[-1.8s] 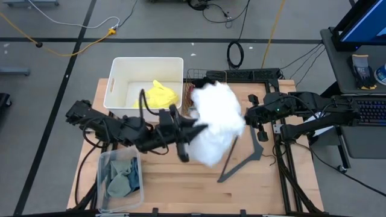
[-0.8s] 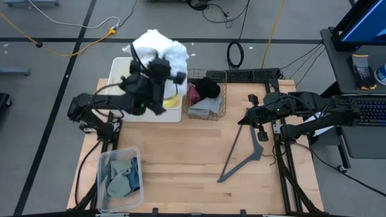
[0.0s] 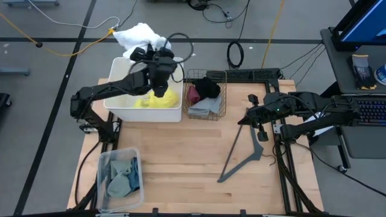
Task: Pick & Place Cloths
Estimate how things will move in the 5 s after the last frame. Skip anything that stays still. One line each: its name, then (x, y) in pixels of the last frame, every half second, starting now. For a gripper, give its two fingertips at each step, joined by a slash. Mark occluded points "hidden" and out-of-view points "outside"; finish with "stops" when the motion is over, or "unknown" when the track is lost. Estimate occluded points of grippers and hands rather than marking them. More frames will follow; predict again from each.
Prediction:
white cloth: (144, 51) (149, 75) (148, 80) (152, 87) (154, 91) stops
robot's left gripper: (151, 44)/(153, 44) (150, 60)/(151, 60) (150, 71)/(151, 72) (150, 88)/(152, 88) (150, 94)/(152, 95) (148, 92)/(157, 96) (153, 79)/(164, 85) (162, 82)/(171, 92) (169, 111)/(175, 123) (173, 119)/(175, 134) (166, 122)/(165, 137)

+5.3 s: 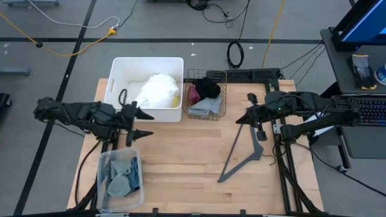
robot's left gripper: (156, 119)/(155, 133) (145, 117)/(143, 130) (142, 118)/(139, 131) (144, 122)/(141, 136) (147, 126)/(143, 140) (147, 125)/(144, 138) (147, 125)/(143, 139) (144, 133)/(137, 147) (146, 126)/(141, 139) (150, 127)/(146, 140) (150, 127)/(146, 140)
robot's right gripper: (236, 123)/(236, 123) (239, 124)/(239, 123) (251, 123)/(250, 123) (251, 126)/(251, 126) (246, 129)/(246, 129) (240, 135)/(240, 135) stops

